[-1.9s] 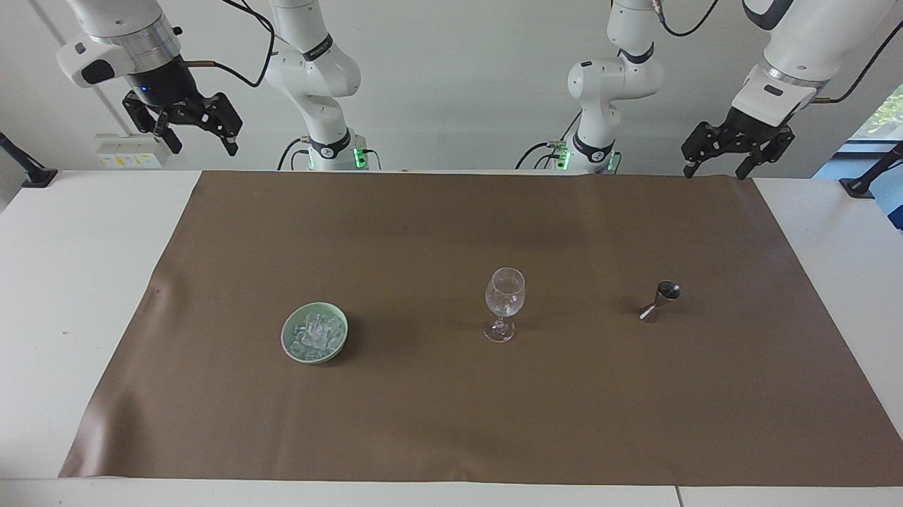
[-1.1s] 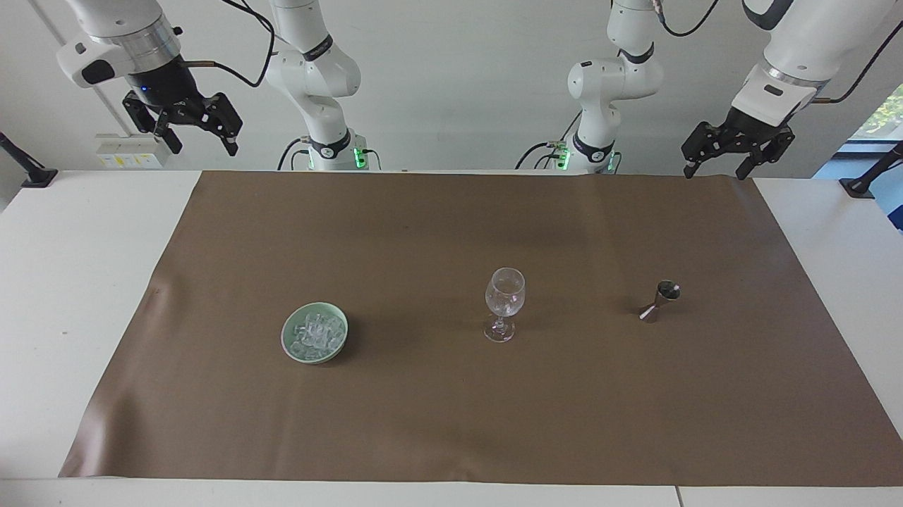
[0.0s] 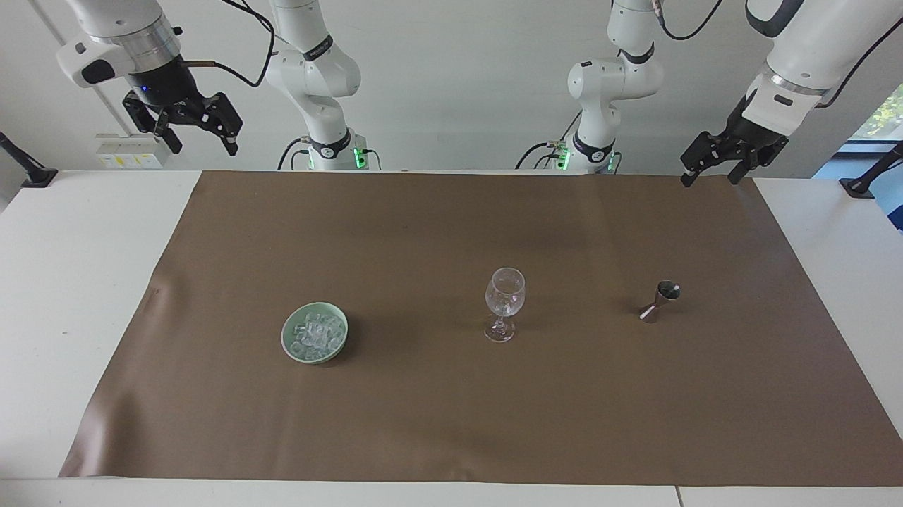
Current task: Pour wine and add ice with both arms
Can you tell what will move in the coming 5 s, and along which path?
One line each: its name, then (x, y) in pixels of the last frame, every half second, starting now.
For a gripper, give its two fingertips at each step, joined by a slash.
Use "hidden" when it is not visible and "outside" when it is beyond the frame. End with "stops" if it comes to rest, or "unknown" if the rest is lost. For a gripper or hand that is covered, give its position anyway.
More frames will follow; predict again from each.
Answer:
robot's left gripper: (689, 183)/(732, 180) (693, 190)/(726, 178) (696, 198)/(714, 179) (692, 216)/(698, 192) (694, 228)/(693, 200) (694, 243)/(689, 213) (693, 263)/(684, 231) (703, 276)/(686, 243) (702, 283)/(683, 250) (699, 294)/(679, 259) (693, 304)/(673, 269)

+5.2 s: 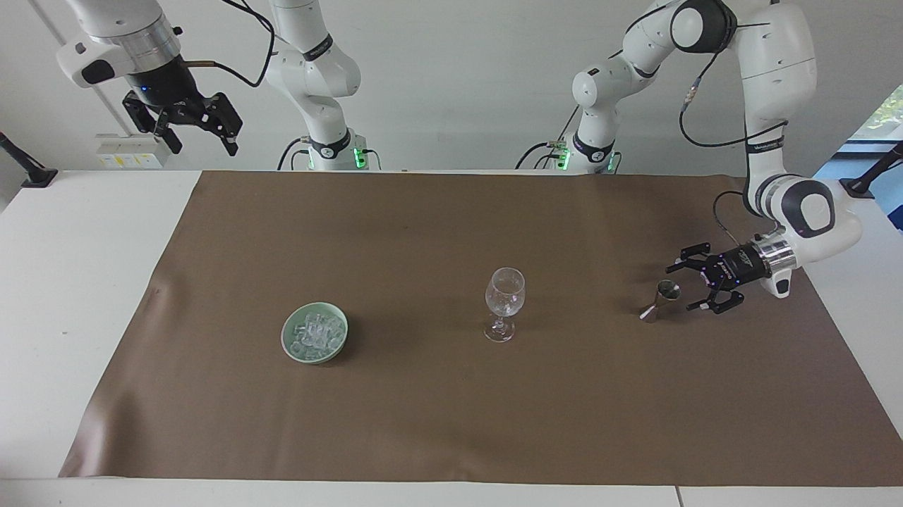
steel jigger: (659, 301) (659, 301) (659, 301) (659, 301) (659, 301) (659, 301) (659, 300) (659, 300) (655, 296) (644, 288) (628, 276)
robot's left gripper: (690, 308)/(670, 273) (682, 315)/(660, 283) (671, 321)/(649, 288) (670, 321)/(647, 289) (665, 318)/(648, 294) (663, 316)/(649, 297) (659, 313)/(651, 302) (657, 311)/(652, 304) (654, 308)/(649, 301) (643, 301)/(638, 293) (627, 289)/(622, 280)

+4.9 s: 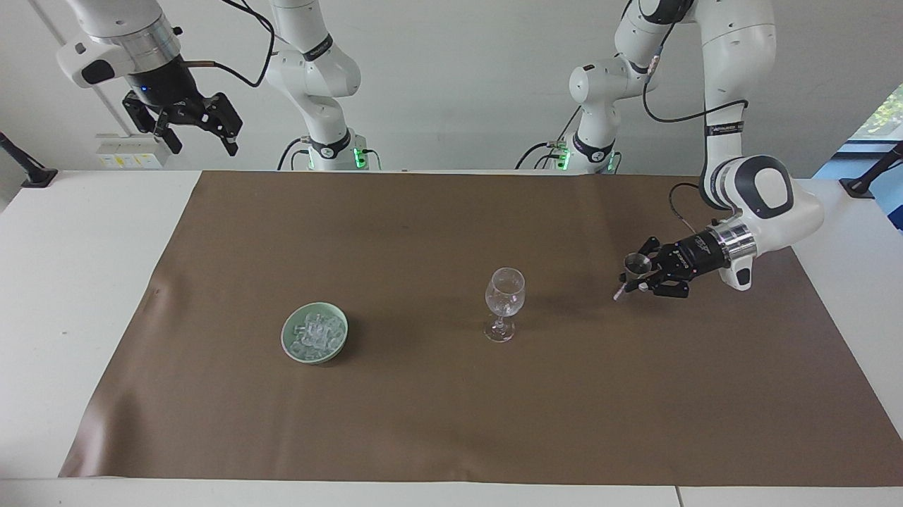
steel jigger: (631, 276) (610, 272) (587, 274) (571, 276) (557, 276) (552, 275) (544, 274) stops
robot's left gripper: (629, 290)/(624, 282) (605, 284)/(601, 276) (587, 290)/(583, 281) (571, 290)/(567, 282) (558, 291)/(553, 282) (554, 291)/(550, 283) (544, 287)/(540, 279) stops

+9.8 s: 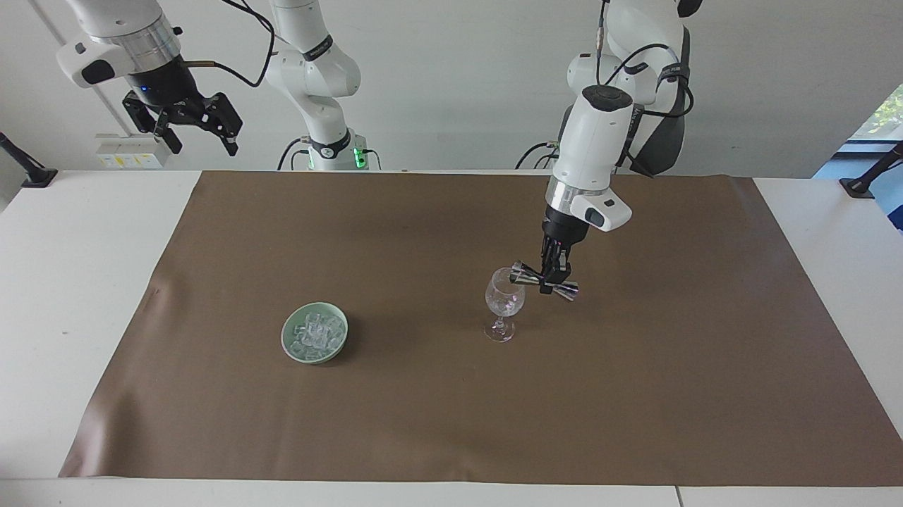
robot's right gripper: (180, 150)/(232, 152) (180, 150)/(232, 152) (180, 150)/(232, 152) (180, 150)/(232, 152) (180, 150)/(232, 152) (180, 150)/(232, 152) (180, 150)/(232, 152) (180, 150)/(232, 152) (180, 150)/(232, 152) (178, 150)/(230, 152) (183, 172)/(236, 173)

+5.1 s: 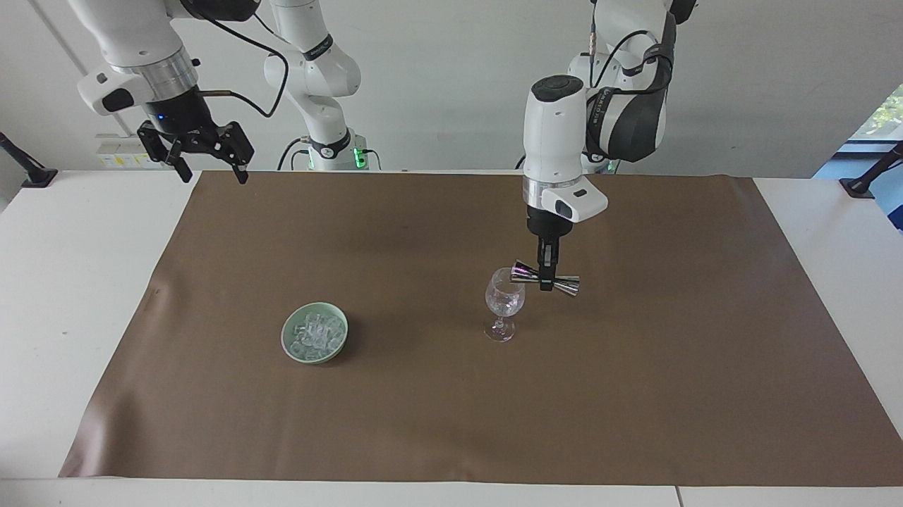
steel jigger: (545, 279) (549, 279) (549, 279) (549, 279) (547, 278) (548, 278) (549, 279) (554, 279) (576, 275) (604, 273) (632, 270)
clear ice cube: (313, 334) (313, 334) (313, 334) (313, 334) (313, 334) (313, 334) (313, 334) (312, 334) (303, 334) (350, 313) (425, 286)
robot's left gripper: (548, 289)/(548, 283) (551, 290)/(551, 283) (551, 290)/(552, 283) (552, 290)/(552, 283) (548, 289)/(548, 282) (550, 290)/(551, 283) (552, 289)/(553, 283) (556, 289)/(555, 282) (578, 287)/(575, 279) (607, 287)/(604, 279) (635, 285)/(632, 276)
robot's right gripper: (191, 180)/(243, 181) (242, 236)/(291, 236) (268, 280)/(312, 282) (279, 302)/(321, 305) (295, 325)/(335, 328) (298, 329)/(332, 331) (308, 332)/(322, 333) (309, 333)/(320, 334) (300, 334)/(311, 334) (339, 315)/(351, 315) (430, 283)/(442, 283)

